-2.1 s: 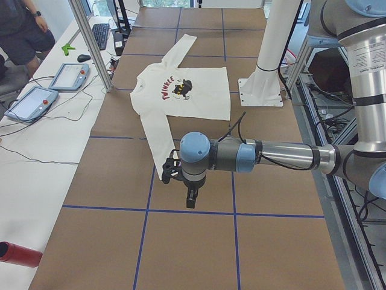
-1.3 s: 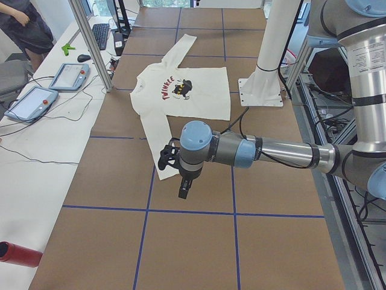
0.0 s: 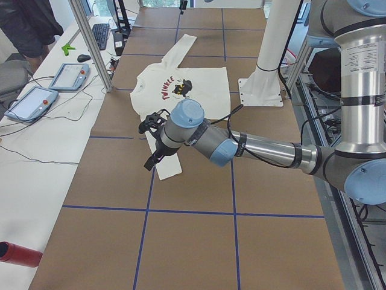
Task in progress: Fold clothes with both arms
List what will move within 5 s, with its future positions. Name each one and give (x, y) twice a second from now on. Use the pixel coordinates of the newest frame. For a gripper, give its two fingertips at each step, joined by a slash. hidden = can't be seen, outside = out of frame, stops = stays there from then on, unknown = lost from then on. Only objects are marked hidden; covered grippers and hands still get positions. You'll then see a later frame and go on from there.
robot's right gripper: (182, 15)/(181, 10) (183, 29)/(182, 25) (185, 32)/(185, 29) (185, 36)/(185, 33) (186, 37)/(185, 34) (186, 37)/(185, 35) (184, 36)/(184, 36) (179, 32)/(179, 32) (171, 27)/(171, 27) (157, 46)/(157, 46) (152, 72)/(152, 72)

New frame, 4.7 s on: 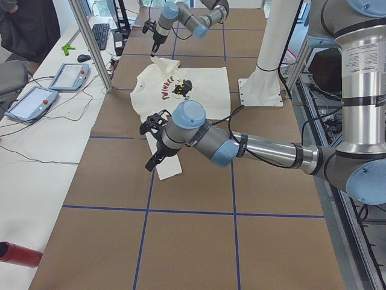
robot's left gripper: (150, 168)/(165, 153) (150, 169)/(165, 154) (150, 171)/(165, 156) (150, 171)/(165, 156) (145, 165)/(160, 151) (153, 161)/(167, 147) (166, 168)/(178, 156) (172, 173)/(183, 162) (173, 174)/(182, 164) (171, 174)/(180, 165) (172, 175)/(180, 167)
robot's right gripper: (153, 56)/(153, 56) (154, 80)/(154, 80) (156, 89)/(156, 89) (155, 92)/(157, 88) (147, 78)/(151, 69) (144, 48)/(146, 41) (153, 23)/(151, 17) (161, 17)/(159, 11) stops

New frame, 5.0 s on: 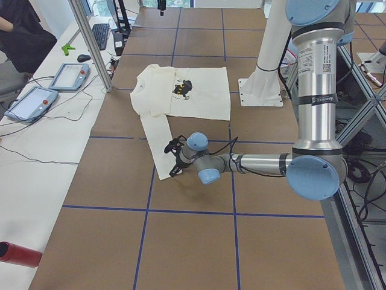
cream long-sleeved shirt: (176, 101) (176, 101) (176, 101) (176, 101) (176, 101) (176, 101) (176, 100) (176, 99) (178, 96) (179, 94) (180, 92)
robot's left gripper: (172, 175)/(180, 167) (173, 175)/(180, 167) (173, 176)/(181, 168) (174, 176)/(181, 168) (175, 175)/(181, 168) (177, 174)/(179, 171) (177, 169)/(178, 168) (165, 146)/(165, 146) (146, 109)/(146, 109) (144, 72)/(144, 72) (161, 61)/(161, 61)

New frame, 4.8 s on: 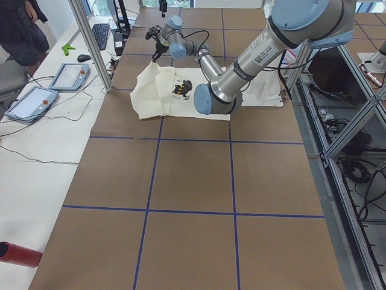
robot's left gripper: (154, 62)/(155, 62) (165, 62)/(166, 62) (168, 60)/(169, 59) (168, 58)/(175, 50) (161, 65)/(168, 56) (145, 90)/(157, 83) (141, 111)/(155, 103) (143, 114)/(156, 106) stops
robot's right gripper: (164, 18)/(161, 12) (164, 18)/(162, 12) (164, 18)/(162, 12) (164, 20)/(162, 14) (165, 29)/(162, 23) (163, 49)/(160, 40) (164, 72)/(162, 63) (170, 81)/(167, 73) (171, 82)/(169, 76) stops

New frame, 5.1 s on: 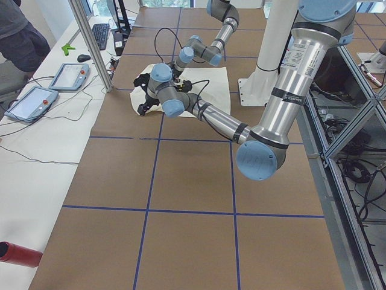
robot's left gripper: (143, 114)/(156, 106) (143, 114)/(156, 105) (143, 114)/(156, 105) (143, 113)/(156, 105) (143, 113)/(156, 105) (152, 112)/(162, 100) (180, 108)/(184, 94) (205, 110)/(205, 100) (220, 119)/(219, 110) (223, 120)/(222, 114) (225, 121)/(224, 115)
robot's right gripper: (172, 82)/(170, 78) (168, 77)/(168, 77) (161, 68)/(161, 67) (159, 64)/(158, 63) (158, 67)/(155, 60) (169, 60)/(168, 52) (197, 56)/(198, 51) (211, 56)/(213, 53) stops

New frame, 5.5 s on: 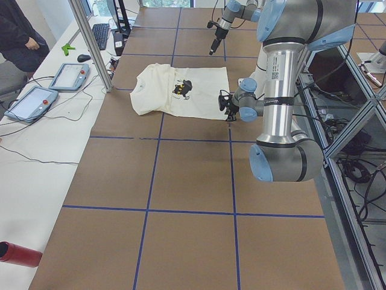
robot's left gripper: (227, 121)/(226, 115) (227, 120)/(226, 115) (227, 122)/(226, 117) (227, 121)/(226, 117) (227, 118)/(227, 118) (226, 112)/(226, 112) (224, 111)/(224, 111) stops
robot's right gripper: (210, 56)/(213, 53) (210, 56)/(213, 53) (210, 56)/(213, 53) (210, 56)/(213, 53) (211, 58)/(214, 55) (215, 64)/(218, 61) (221, 67)/(224, 64) (224, 69)/(226, 66) stops

